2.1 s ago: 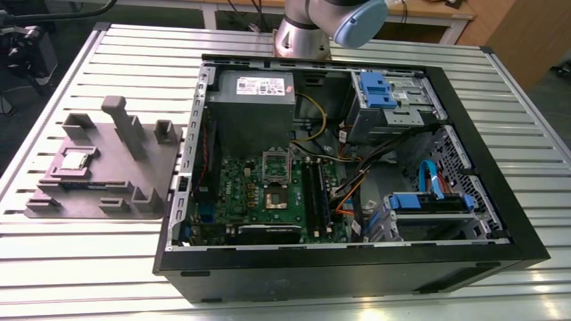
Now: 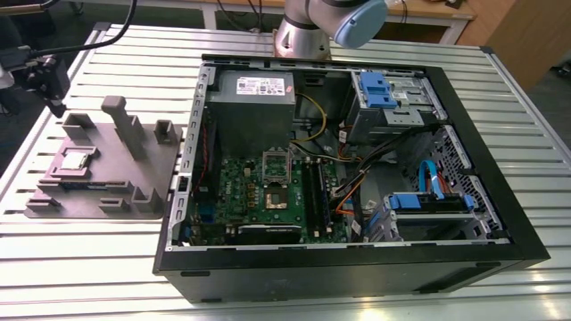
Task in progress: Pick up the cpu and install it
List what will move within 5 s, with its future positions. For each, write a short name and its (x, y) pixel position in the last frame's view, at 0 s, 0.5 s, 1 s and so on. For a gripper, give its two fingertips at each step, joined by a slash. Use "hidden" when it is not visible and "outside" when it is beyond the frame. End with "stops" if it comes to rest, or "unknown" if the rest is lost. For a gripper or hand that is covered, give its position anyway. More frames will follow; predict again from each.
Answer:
gripper: (65, 120)/(27, 119) (68, 124)/(31, 123) (71, 128)/(35, 126) (74, 131)/(38, 130) (76, 136)/(41, 135) (78, 140)/(43, 139) stops

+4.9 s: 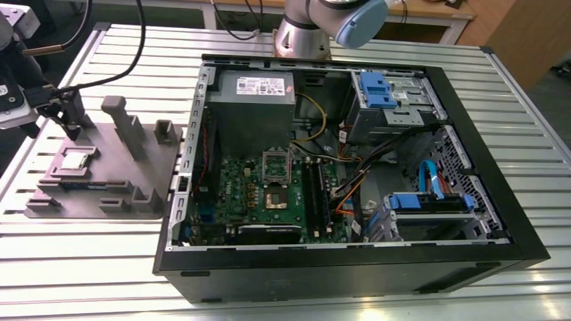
gripper: (79, 141)/(44, 141) (80, 142)/(45, 141) (82, 145)/(47, 144) (83, 146)/(48, 146) (83, 147)/(49, 146) (84, 147)/(49, 147) (84, 147)/(49, 147) (84, 147)/(49, 147) (85, 149)/(51, 148) (87, 153)/(53, 152) (89, 155)/(56, 154)

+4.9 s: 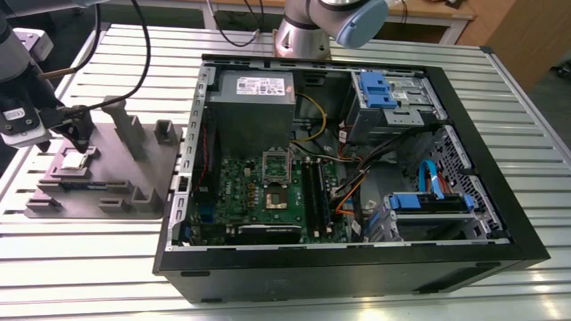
gripper: (89, 155)/(55, 154) (89, 155)/(56, 155) (90, 156)/(57, 155) (90, 157)/(58, 156) (91, 158)/(58, 157) (91, 158)/(58, 157) (91, 158)/(59, 157) (93, 160)/(60, 159) (94, 162)/(62, 161) stops

